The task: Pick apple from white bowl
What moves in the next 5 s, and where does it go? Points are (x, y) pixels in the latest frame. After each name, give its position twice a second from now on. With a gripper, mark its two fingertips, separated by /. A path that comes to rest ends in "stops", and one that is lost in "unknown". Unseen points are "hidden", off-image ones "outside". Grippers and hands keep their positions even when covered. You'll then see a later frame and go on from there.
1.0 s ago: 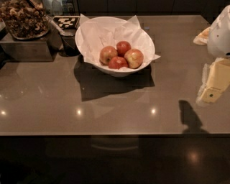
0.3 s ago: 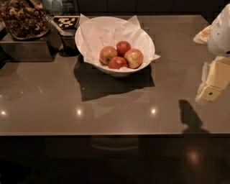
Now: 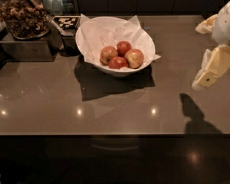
robot gripper: (195, 87)/(197, 29) (179, 62)/(183, 14) (168, 55)/(173, 13) (159, 57)/(164, 18) (151, 59)/(155, 23) (144, 55)/(147, 30) (138, 50)/(139, 37) (133, 51)/(133, 40) (133, 60)/(133, 37) (135, 62)/(135, 40) (135, 63)/(135, 41)

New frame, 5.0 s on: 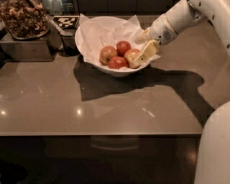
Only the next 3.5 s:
yellow-red apple: (134, 59) (134, 59) (134, 59) (133, 59) (132, 59) (130, 58) (131, 56) (131, 55)
large pale red apple: (109, 55) (109, 55) (109, 55) (108, 56) (107, 56) (101, 52) (103, 53) (106, 55)
small dark red apple: (123, 49) (123, 49) (123, 49) (122, 49) (121, 50) (117, 50) (118, 50) (120, 49)
bright red apple: (118, 64) (118, 64) (118, 64) (118, 65) (117, 65) (112, 64) (113, 64) (115, 65)
robot gripper: (135, 63)/(135, 41) (135, 63)/(136, 41) (133, 63)/(134, 41) (130, 66)/(132, 45) (127, 68)/(130, 48) (124, 68)/(126, 50) (124, 66)/(127, 49) (125, 64)/(129, 46)

